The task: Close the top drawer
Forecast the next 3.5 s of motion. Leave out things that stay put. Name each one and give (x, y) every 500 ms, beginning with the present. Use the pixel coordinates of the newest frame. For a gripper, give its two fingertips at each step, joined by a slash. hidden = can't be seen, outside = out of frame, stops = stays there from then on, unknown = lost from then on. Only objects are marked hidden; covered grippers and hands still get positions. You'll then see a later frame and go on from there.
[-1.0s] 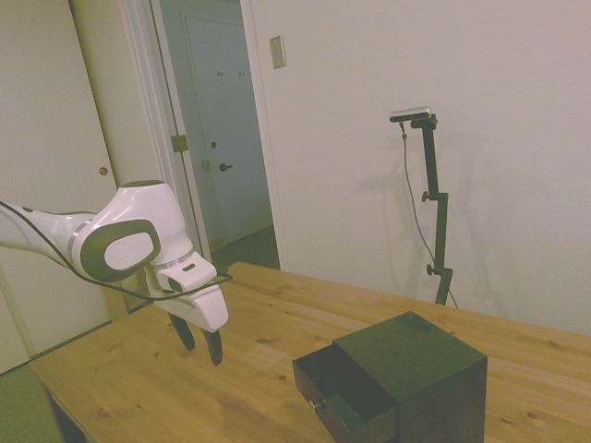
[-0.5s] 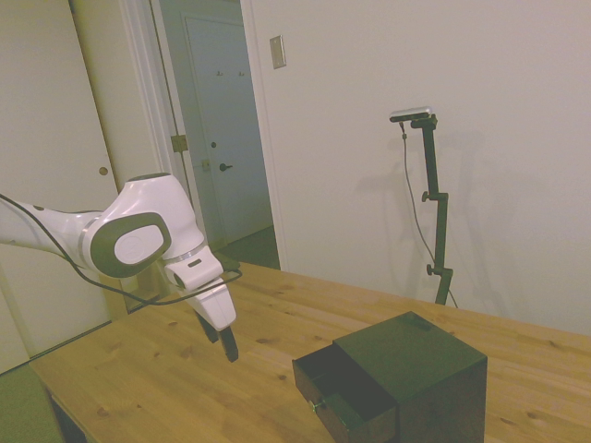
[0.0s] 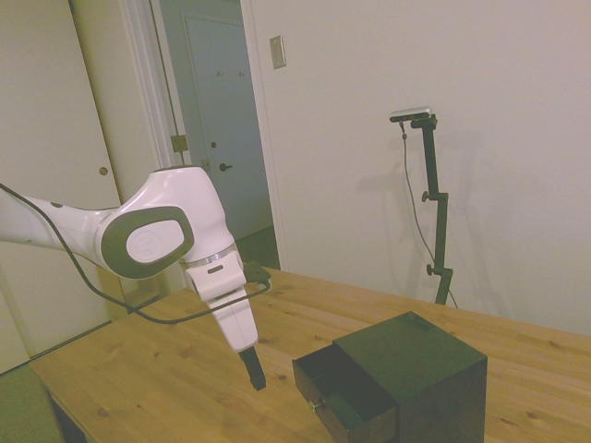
dark top drawer with metal knob: (364, 395) (364, 395) (364, 395) (371, 391) (378, 388) (385, 384) (396, 378) (407, 373)
gripper: (257, 382)/(246, 358) (284, 390)/(272, 362) (284, 388)/(273, 364) (286, 386)/(279, 370) (298, 378)/(296, 374) (316, 366)/(316, 366) (337, 363)/(337, 363) (337, 362)/(337, 362)

